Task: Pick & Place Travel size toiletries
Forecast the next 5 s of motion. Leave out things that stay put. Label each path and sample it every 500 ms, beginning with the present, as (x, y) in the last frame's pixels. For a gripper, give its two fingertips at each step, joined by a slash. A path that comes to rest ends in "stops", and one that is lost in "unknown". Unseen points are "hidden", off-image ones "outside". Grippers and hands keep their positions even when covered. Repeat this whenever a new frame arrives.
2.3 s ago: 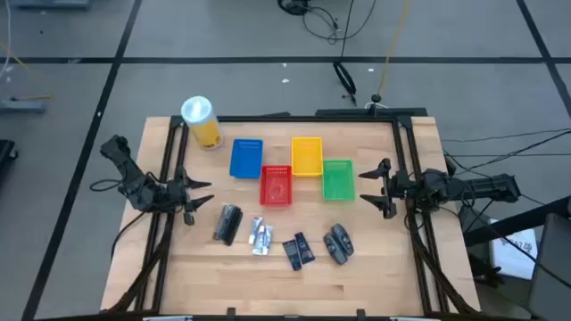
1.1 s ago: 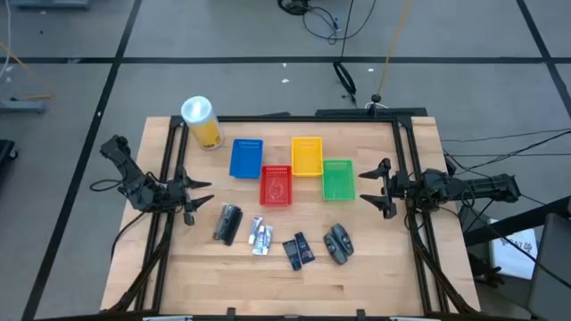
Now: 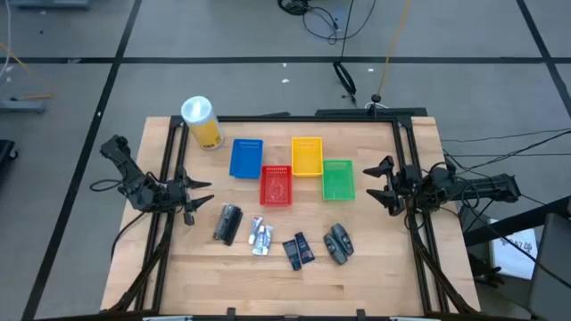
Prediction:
dark grey roll-on deodorant: (343, 239) (343, 239) (343, 239) (343, 239) hidden hidden hidden hidden hidden (341, 222) (342, 216)
robot's right gripper: (362, 193)/(359, 175) (348, 185)/(352, 168) (330, 209)/(333, 187) (336, 229)/(345, 214) (338, 236)/(348, 223) (334, 238)/(345, 224) (341, 238)/(352, 227) (342, 237)/(349, 228) (340, 234)/(347, 225) (334, 223)/(342, 214) (333, 216)/(340, 205)

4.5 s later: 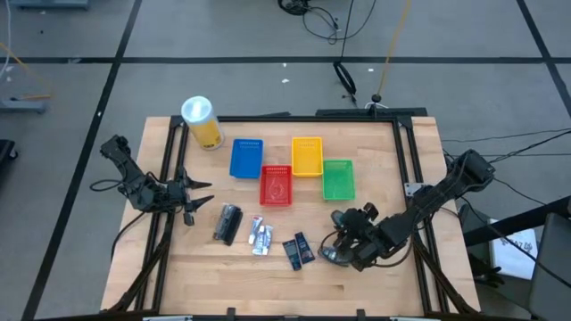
dark grey roll-on deodorant: (341, 222) (342, 216) (347, 211) (352, 205) (356, 201) (356, 200) (355, 190) (354, 189) (353, 186) (350, 175) (345, 166)
robot's right gripper: (334, 223)/(342, 214) (333, 216)/(340, 205) (325, 229)/(327, 214) (343, 213)/(344, 198) (349, 204)/(351, 190) (349, 204)/(350, 190) (347, 194)/(350, 180) (345, 193)/(349, 179) (345, 194)/(348, 180) (346, 175)/(352, 164) (337, 165)/(346, 158)

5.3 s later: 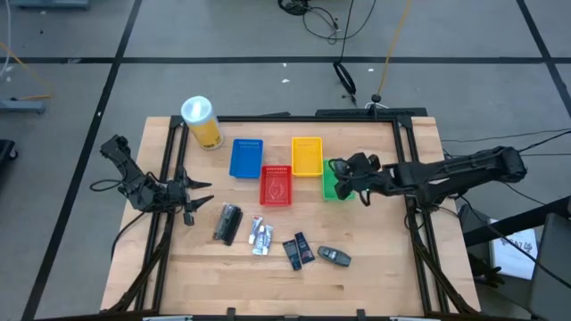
dark grey roll-on deodorant: (343, 170) (341, 173) (339, 178) (339, 181) stops
robot's right gripper: (335, 172)/(343, 166) (333, 173)/(342, 167) (329, 177)/(338, 171) (333, 181)/(342, 175) (331, 181)/(341, 173) (320, 179)/(328, 169) (313, 213)/(313, 196) (317, 241)/(319, 220) (333, 266)/(338, 249) (332, 263)/(337, 246) (340, 252)/(344, 237)

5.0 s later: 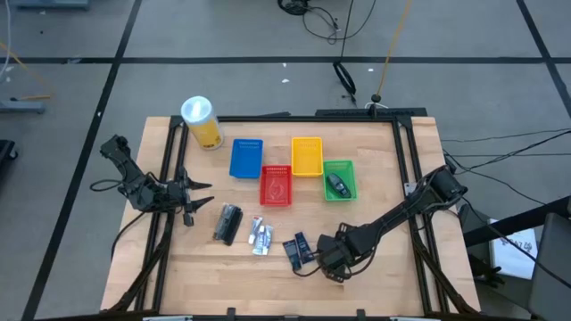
dark grey roll-on deodorant: hidden hidden (339, 224) (338, 206) (338, 183) (335, 193) (336, 193) (340, 178) (343, 176) (343, 179) (343, 180)
robot's right gripper: (340, 252)/(344, 237) (340, 247)/(343, 235) (335, 228)/(339, 216) (332, 210)/(336, 198) (333, 185)/(338, 175) (328, 205)/(328, 194) (327, 194)/(329, 184) (333, 178)/(339, 172) (335, 178)/(343, 173) stops

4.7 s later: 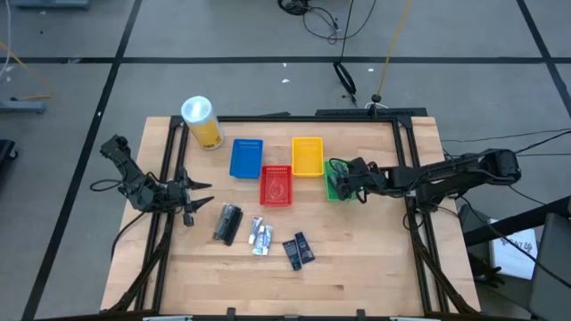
robot's right gripper: (336, 180)/(345, 174) (335, 181)/(343, 175) (333, 179)/(341, 173) (332, 179)/(342, 172) (327, 176)/(333, 167) (344, 228)/(336, 215) (365, 235)/(357, 224) (366, 224)/(362, 219) (366, 223)/(364, 220) (369, 211)/(369, 211) (366, 202)/(366, 202)

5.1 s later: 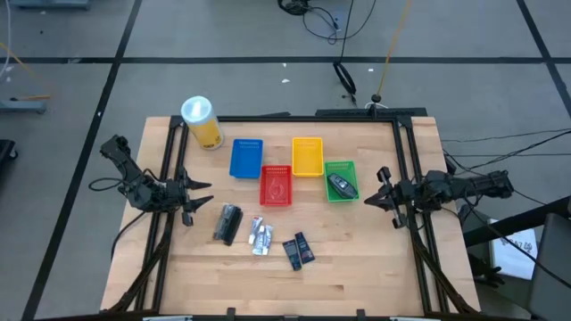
robot's left gripper: (213, 185)/(214, 196) (213, 185)/(214, 196) (213, 185)/(214, 196) (213, 185)/(214, 196) (213, 185)/(214, 195) (212, 183)/(214, 194) (212, 196)/(210, 208) (224, 204)/(223, 216) (235, 213)/(234, 224) (239, 222)/(242, 233) (231, 219)/(238, 227)
robot's right gripper: (365, 199)/(365, 199) (361, 182)/(361, 182) (360, 184)/(360, 184) (359, 188)/(359, 188) (359, 184)/(359, 184) stops

